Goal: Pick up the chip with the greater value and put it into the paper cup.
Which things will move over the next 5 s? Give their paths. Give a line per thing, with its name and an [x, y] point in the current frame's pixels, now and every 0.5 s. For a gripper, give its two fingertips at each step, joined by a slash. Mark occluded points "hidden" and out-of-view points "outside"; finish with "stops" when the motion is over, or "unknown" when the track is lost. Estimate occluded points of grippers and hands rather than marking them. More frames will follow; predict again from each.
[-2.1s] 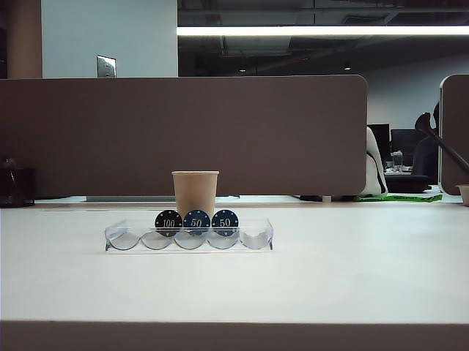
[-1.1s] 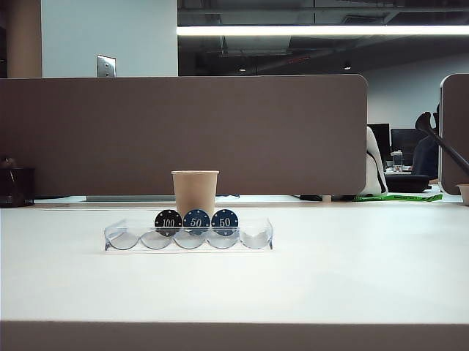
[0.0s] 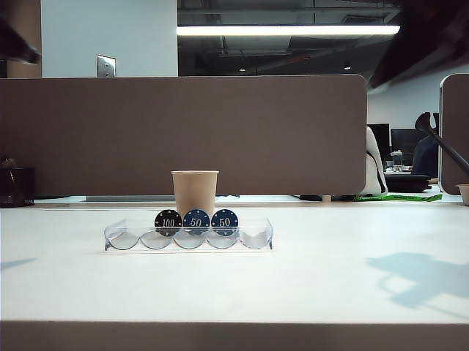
robot's left gripper: [25, 55]/[26, 55] [72, 100]/[72, 100] [71, 118]/[71, 118] [83, 137]/[83, 137] [124, 125]/[124, 125] [117, 139]/[117, 143] [138, 140]/[138, 144] [150, 145]/[151, 146] [151, 158]/[151, 160] [157, 159]/[157, 161] [172, 174]/[171, 176]
robot's right gripper: [379, 77]/[379, 77] [318, 76]/[318, 76] [309, 98]/[309, 98] [292, 123]/[292, 123] [293, 126]/[293, 126] [292, 130]/[292, 130] [295, 136]/[295, 136] [293, 137]/[293, 137] [293, 137]/[293, 137] [293, 137]/[293, 137] [292, 141]/[292, 141]

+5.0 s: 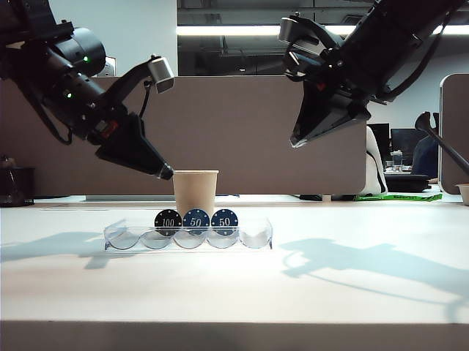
robot's left gripper: [172, 174]/[171, 177] [173, 176]/[175, 180] [172, 194]/[174, 198] [169, 193]/[171, 199] [169, 192]/[172, 197] [169, 204]/[171, 209] [170, 208]/[173, 213] [173, 204]/[177, 209] [173, 206]/[176, 210] [171, 212]/[174, 216] [171, 213]/[174, 217]

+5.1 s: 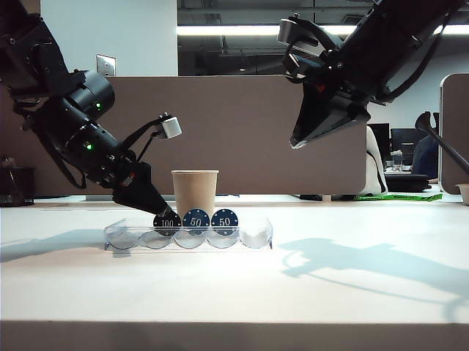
black 100 poker chip: [167, 223] [167, 223] [168, 223] [171, 195] [179, 134] [188, 140] hidden hidden hidden hidden hidden
robot's left gripper: [171, 214]/[172, 216] [170, 216]/[170, 217] [170, 217]/[170, 217] [172, 195]/[172, 196] [179, 126]/[179, 127] [189, 119]/[189, 119] [193, 140]/[193, 141] [192, 145]/[194, 146] [194, 137]/[194, 137] [148, 78]/[148, 78] [96, 20]/[97, 20]
robot's right gripper: [292, 142]/[292, 142] [292, 143]/[292, 143] [292, 143]/[292, 143] [292, 143]/[292, 143] [292, 143]/[292, 143] [292, 143]/[292, 143] [292, 143]/[292, 143] [292, 143]/[292, 143] [292, 142]/[292, 142] [338, 88]/[338, 88] [425, 35]/[425, 35]

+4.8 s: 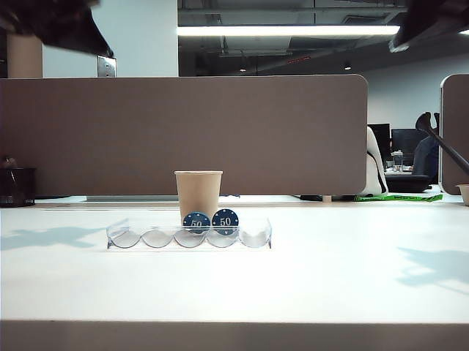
robot's left gripper: [113, 59]/[114, 58] [64, 13]/[64, 13] outside outside outside outside outside outside outside outside outside
robot's right gripper: [393, 46]/[393, 46] [459, 32]/[459, 32] outside outside outside outside outside outside outside outside outside

